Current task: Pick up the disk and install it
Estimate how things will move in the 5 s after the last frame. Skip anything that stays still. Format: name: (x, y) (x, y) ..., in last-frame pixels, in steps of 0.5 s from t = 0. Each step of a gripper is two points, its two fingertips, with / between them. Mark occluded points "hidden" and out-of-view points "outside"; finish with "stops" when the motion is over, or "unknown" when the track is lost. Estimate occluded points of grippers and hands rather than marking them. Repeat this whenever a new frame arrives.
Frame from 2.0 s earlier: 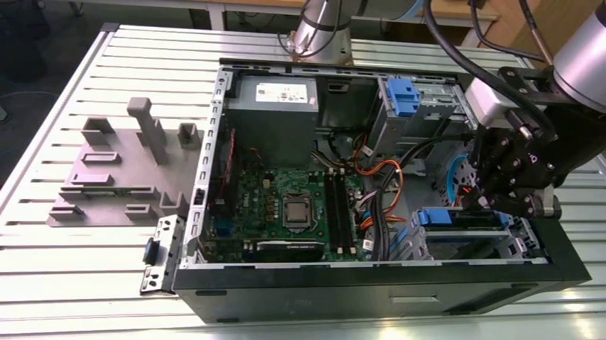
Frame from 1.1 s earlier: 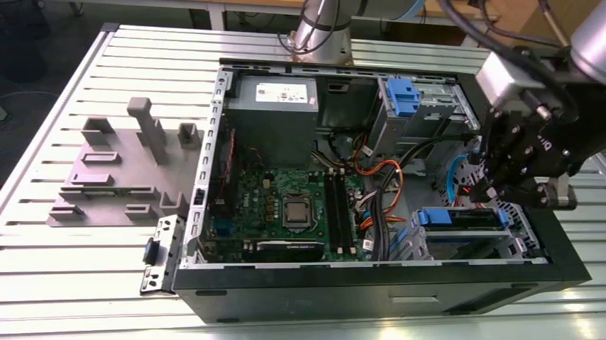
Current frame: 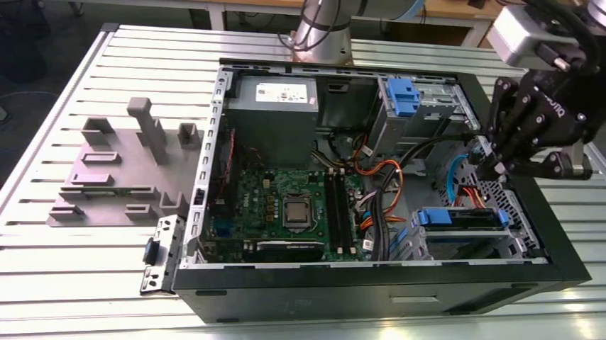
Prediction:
gripper: (485, 176)/(485, 177) (479, 164)/(480, 164) (475, 155)/(475, 155) (473, 151)/(473, 151) (473, 150)/(473, 150) (468, 147)/(473, 155) (465, 141)/(475, 160) (465, 139)/(476, 157) (463, 139)/(474, 156) (463, 143)/(473, 159) (464, 149)/(474, 163)

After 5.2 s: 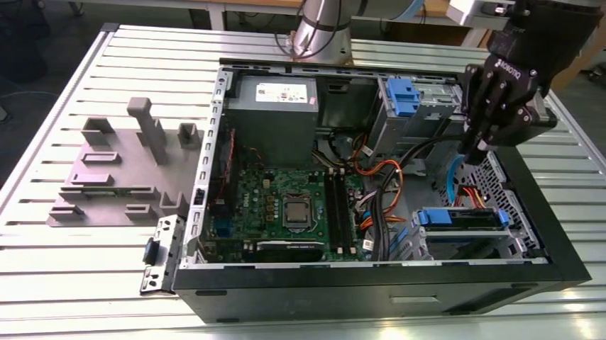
gripper: (465, 152)/(473, 163) (467, 156)/(473, 164) (468, 159)/(474, 167) (468, 160)/(475, 168) (467, 162)/(474, 170) (469, 167)/(472, 169) (469, 167)/(471, 170) (469, 168)/(471, 171) (466, 166)/(468, 169) (466, 169)/(468, 172) (467, 172)/(469, 175)

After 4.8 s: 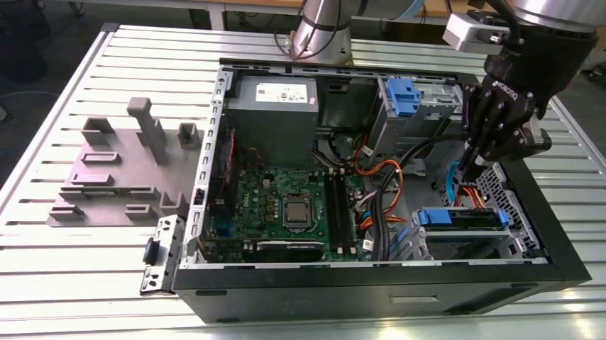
gripper: (467, 172)/(469, 175) (467, 172)/(469, 175) (467, 172)/(469, 176) (467, 173)/(469, 176) (466, 173)/(468, 176) (465, 174)/(467, 177) (464, 176)/(466, 180) (465, 182)/(467, 185) stops

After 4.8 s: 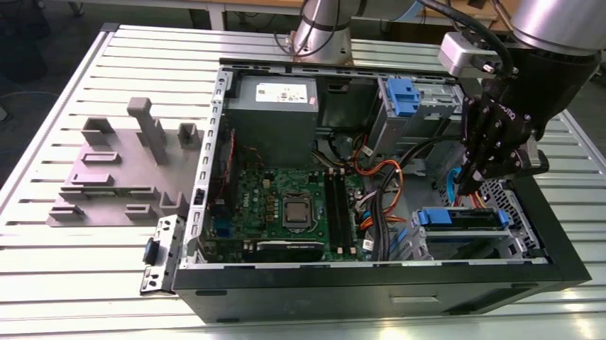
gripper: (466, 184)/(468, 188) (466, 185)/(468, 188) (463, 188)/(465, 191) (463, 195)/(465, 199) (462, 196)/(464, 200) (463, 198)/(464, 202) (463, 198)/(464, 202) (463, 198)/(464, 202) (462, 198)/(464, 202) (463, 200)/(465, 204) (465, 205)/(467, 209)

